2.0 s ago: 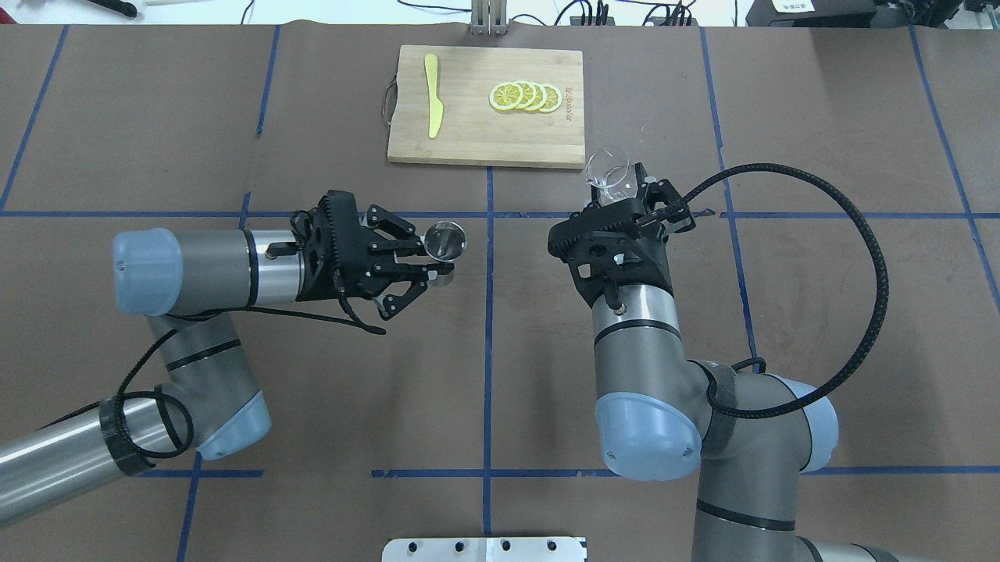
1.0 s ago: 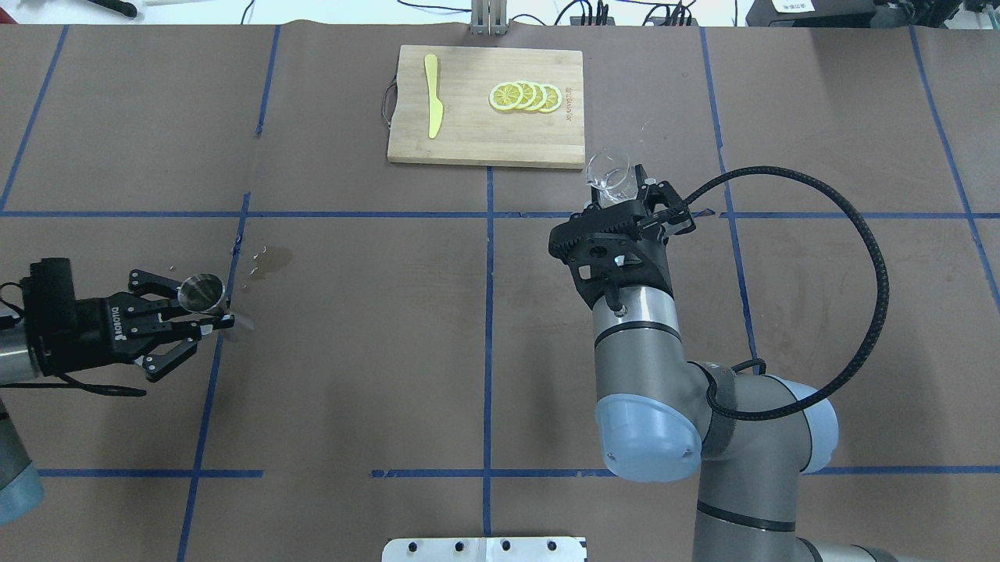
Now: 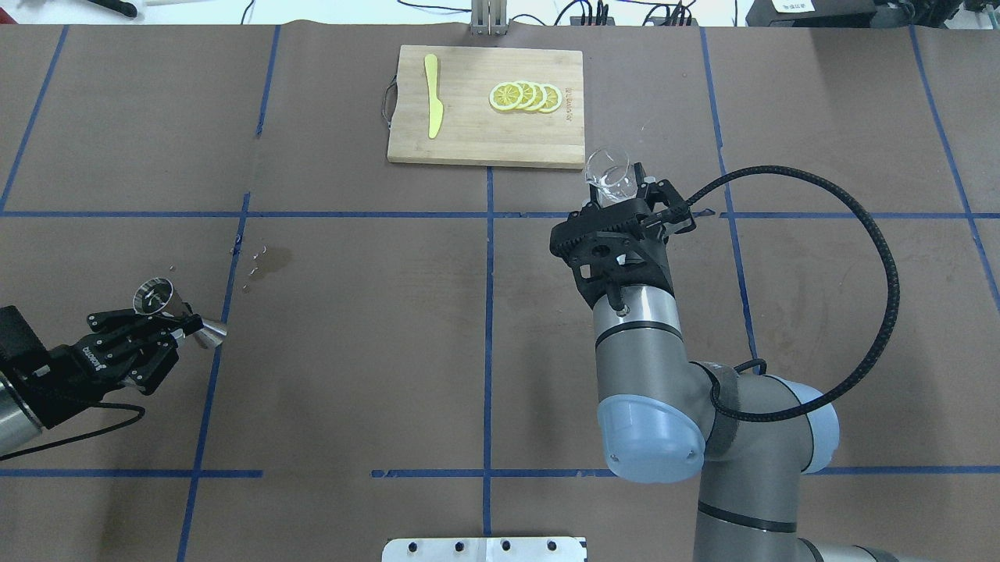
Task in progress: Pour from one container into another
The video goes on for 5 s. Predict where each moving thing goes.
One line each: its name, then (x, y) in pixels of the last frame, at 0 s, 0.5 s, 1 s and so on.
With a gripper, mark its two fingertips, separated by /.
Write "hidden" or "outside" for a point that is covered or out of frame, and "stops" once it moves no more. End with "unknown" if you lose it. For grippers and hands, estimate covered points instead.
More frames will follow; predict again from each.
steel jigger: (175, 312) (144, 310) (138, 307) (156, 312) (169, 323) (164, 314) (167, 318) stops
robot's left gripper: (192, 309)/(200, 318) (160, 310)/(172, 316) (149, 299)/(163, 304) (174, 311)/(187, 316) (187, 323)/(199, 329) (175, 310)/(187, 316) (176, 315)/(188, 321) (178, 316)/(190, 322) stops

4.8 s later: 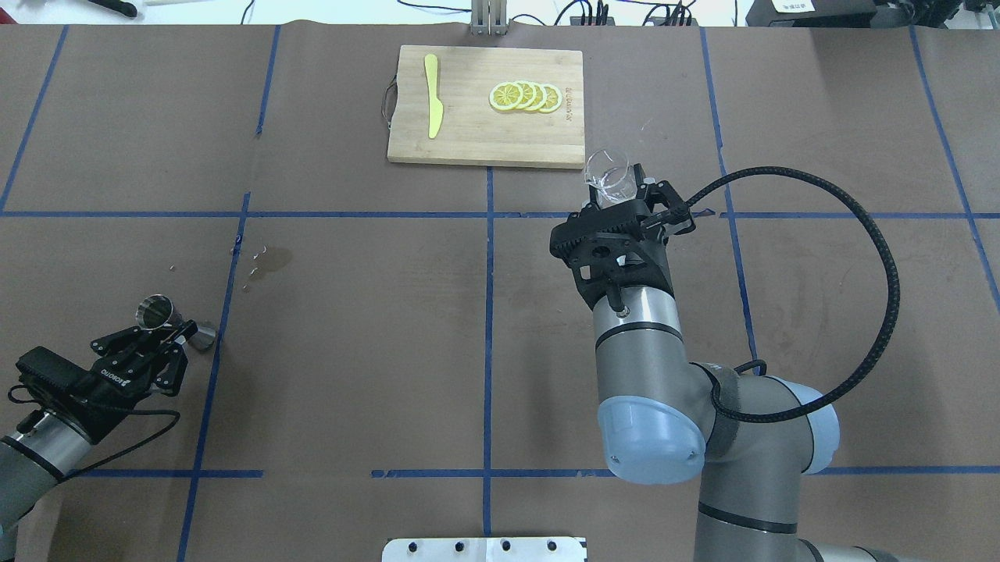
robot's left gripper: (183, 319)/(194, 325) (185, 321)/(196, 327) (185, 321)/(196, 327) (184, 321)/(196, 327) (184, 322)/(195, 328) (184, 322)/(195, 328) (184, 322)/(196, 328) (184, 322)/(196, 328) (178, 320)/(200, 332) (161, 317)/(203, 340) (154, 314)/(203, 340)

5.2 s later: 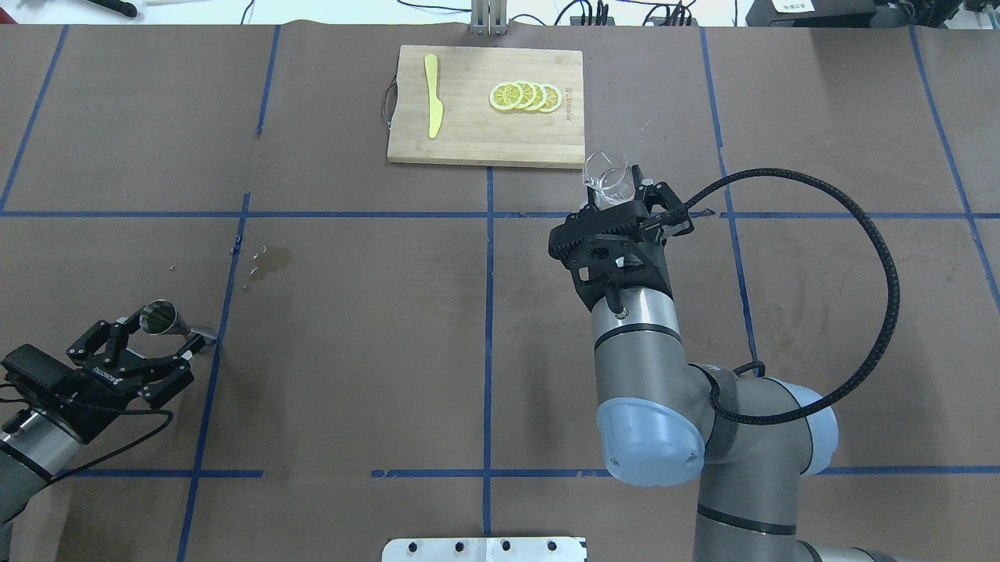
robot's left gripper: (151, 312)/(200, 338) (133, 307)/(183, 333) (133, 295)/(182, 322) (105, 261)/(155, 295) (54, 207)/(102, 247) (2, 170)/(57, 208) outside outside outside outside outside

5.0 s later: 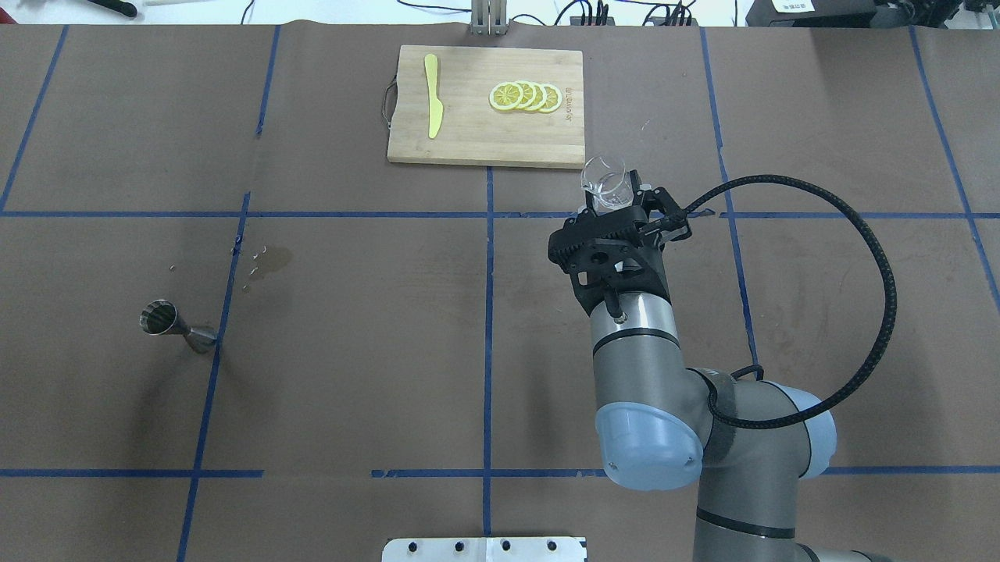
small clear glass beaker: (606, 183) (605, 183) (604, 183) (611, 185) (647, 196) (696, 212) (744, 234) (773, 255) (776, 276) (778, 296) (778, 304)
robot's right gripper: (593, 187)/(632, 173) (592, 188)/(631, 174) (591, 187)/(631, 174) (591, 186)/(631, 174) (623, 195)/(662, 184) (671, 214)/(710, 204) (729, 235)/(766, 228) (746, 256)/(781, 253) (749, 282)/(782, 282) (752, 293)/(783, 293) (755, 302)/(786, 303)

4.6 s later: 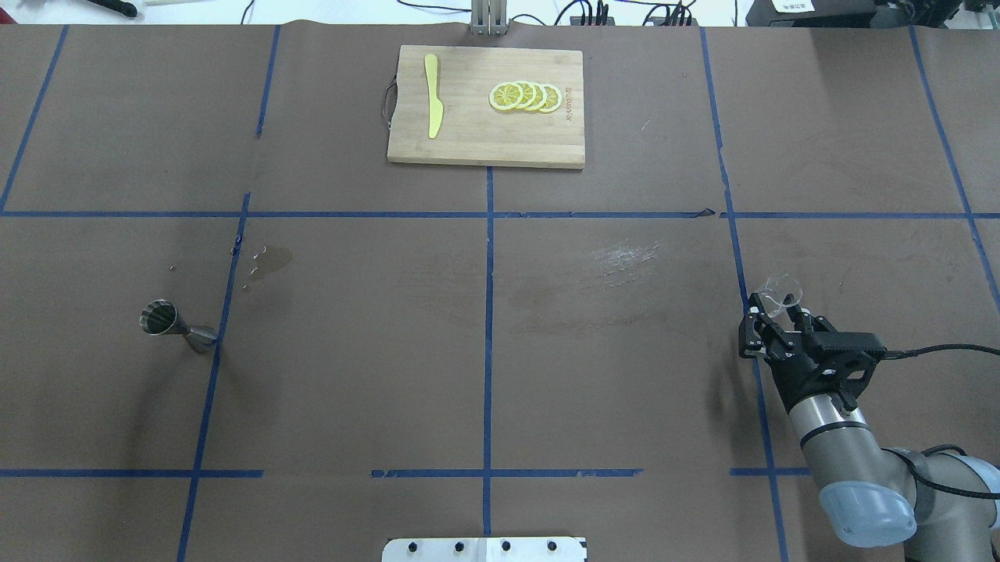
small clear glass beaker: (778, 298) (777, 306) (777, 314) stops
robot's right gripper: (753, 295)/(784, 296) (754, 305)/(785, 305) (751, 313)/(782, 314) (752, 315)/(783, 316) (751, 317)/(783, 317) (741, 320)/(798, 321) (746, 308)/(806, 308) (750, 295)/(814, 292) (766, 255)/(832, 249) (845, 215)/(910, 201) (982, 202)/outside

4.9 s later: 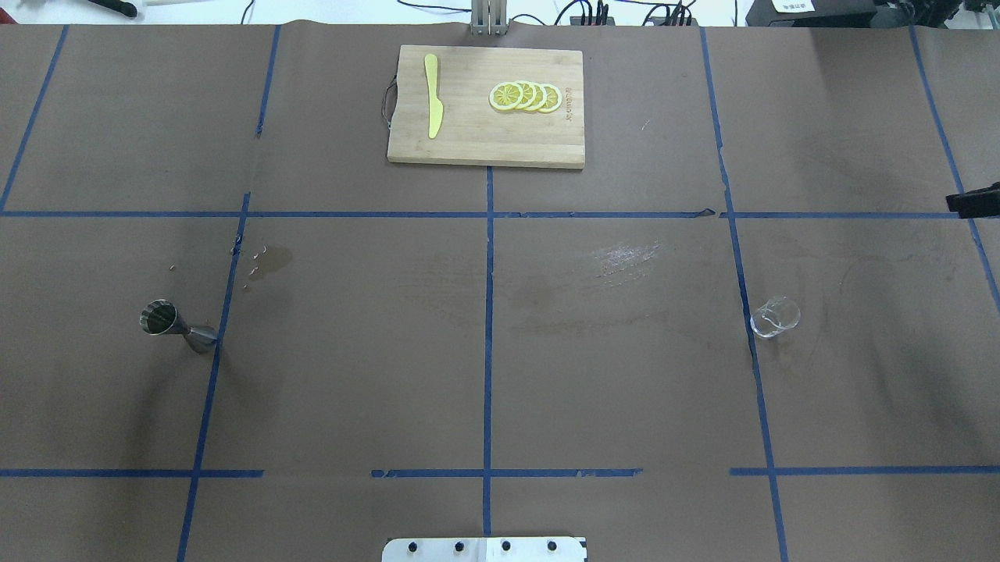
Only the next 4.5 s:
robot's right gripper: (951, 203)/outside outside outside outside stops

